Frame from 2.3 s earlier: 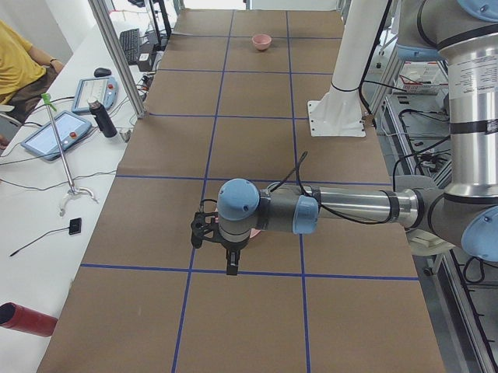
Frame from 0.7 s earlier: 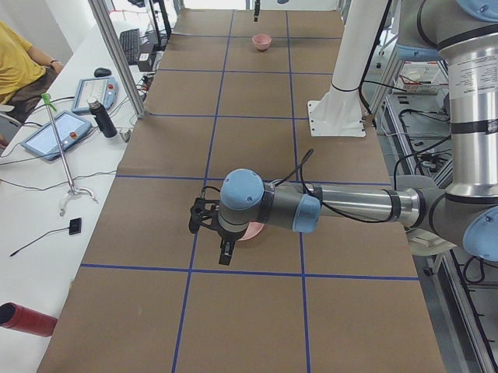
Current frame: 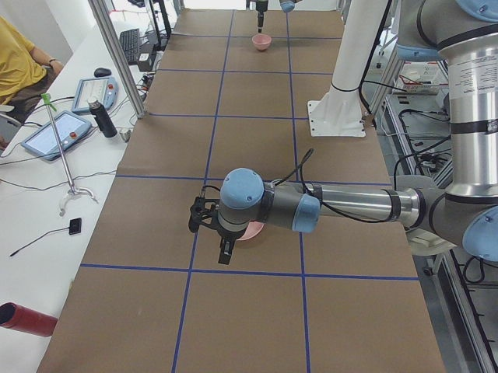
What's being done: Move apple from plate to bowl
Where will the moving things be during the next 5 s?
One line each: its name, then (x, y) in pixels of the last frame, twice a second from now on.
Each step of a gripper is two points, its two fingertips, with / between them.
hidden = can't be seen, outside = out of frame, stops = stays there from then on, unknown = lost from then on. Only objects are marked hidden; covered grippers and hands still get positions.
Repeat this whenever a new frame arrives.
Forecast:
small pink bowl: (261, 42) (261, 42) (258, 46) (249, 57) (240, 68) (236, 79) (240, 92) (245, 105) (246, 111) stops
robot's left gripper: (223, 258)/(229, 229) (223, 258)/(229, 229) (223, 258)/(229, 229) (223, 257)/(229, 229) (223, 257)/(229, 229) (223, 257)/(229, 229) (223, 257)/(229, 229) (223, 259)/(229, 230) (223, 259)/(229, 231) (223, 256)/(229, 228) (212, 239)/(222, 213)
robot's right gripper: (261, 36)/(261, 30) (263, 41)/(262, 37) (261, 41)/(261, 41) (251, 42)/(251, 42) (240, 58)/(240, 58) (241, 81)/(241, 81) (248, 98)/(248, 98) (250, 103)/(251, 103) (249, 107)/(250, 105) (238, 94)/(242, 87) (223, 60)/(226, 53)

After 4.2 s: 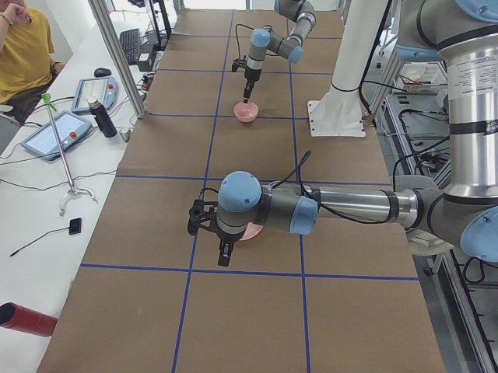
red and yellow apple: hidden hidden (252, 211) (252, 211) (252, 211) (252, 211) (252, 211) (252, 211) (252, 211) (252, 203) (253, 188)
robot's left gripper: (223, 259)/(229, 231) (219, 250)/(226, 222) (211, 229)/(221, 204) (215, 213)/(224, 190) (228, 211)/(235, 191) (244, 212)/(250, 193) (249, 215)/(255, 197) (247, 219)/(253, 201) (245, 222)/(251, 204) stops
robot's right gripper: (247, 105)/(249, 101) (230, 78)/(234, 71) (222, 45)/(222, 37) (235, 15)/(232, 8) (257, 4)/outside stops

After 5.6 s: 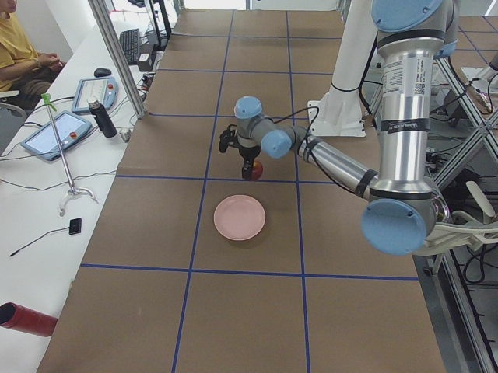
red and yellow apple: (253, 169) (251, 125) (250, 99) (249, 103) (248, 107) stops
robot's left gripper: (248, 175)/(252, 161) (249, 120)/(251, 109) (246, 107)/(246, 97) (247, 116)/(247, 106) (248, 116)/(249, 105) (246, 115)/(247, 103) (240, 112)/(243, 100) (230, 132)/(237, 119) (222, 173)/(231, 155) (238, 234)/(246, 211) (254, 264)/(259, 236)
robot's right gripper: (260, 4)/outside (261, 5)/outside (261, 5)/outside (260, 5)/outside (260, 5)/outside (260, 5)/outside (260, 5)/outside (260, 5)/outside (259, 5)/outside (254, 4)/outside (248, 8)/(248, 3)

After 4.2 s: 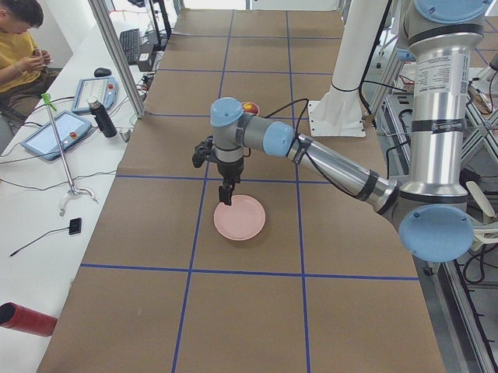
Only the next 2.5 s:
robot's left gripper: (227, 201)/(236, 181) (246, 251)/(253, 225) (258, 271)/(262, 242) (254, 263)/(258, 234) stops
robot's right gripper: (258, 4)/outside (251, 6)/outside (247, 10)/(247, 4) stops

